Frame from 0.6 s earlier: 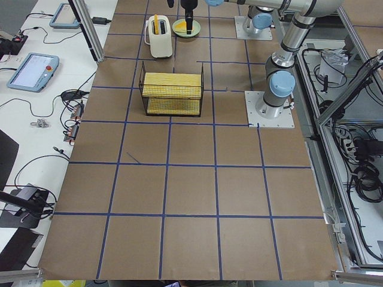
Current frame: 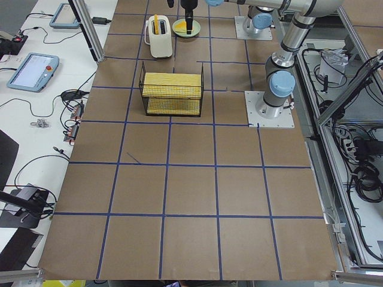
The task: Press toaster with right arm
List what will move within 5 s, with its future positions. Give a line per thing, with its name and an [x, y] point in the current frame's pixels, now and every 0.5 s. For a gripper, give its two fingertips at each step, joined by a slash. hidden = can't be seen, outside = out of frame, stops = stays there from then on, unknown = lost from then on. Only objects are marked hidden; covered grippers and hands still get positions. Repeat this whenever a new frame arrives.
left gripper: outside outside outside outside [159, 14]/[161, 14] [158, 17]/[160, 17] [157, 21]/[159, 21] [157, 23]/[159, 23] [157, 24]/[159, 24] stops

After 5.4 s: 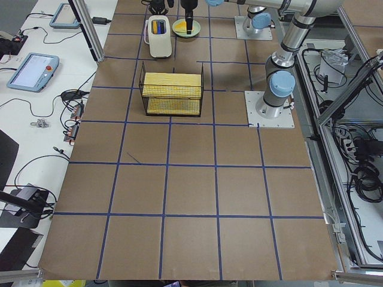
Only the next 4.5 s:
left gripper: [157, 26]/[159, 26] [158, 27]/[160, 27] [158, 27]/[160, 27] [156, 16]/[158, 16] [155, 8]/[157, 8] outside outside outside outside outside

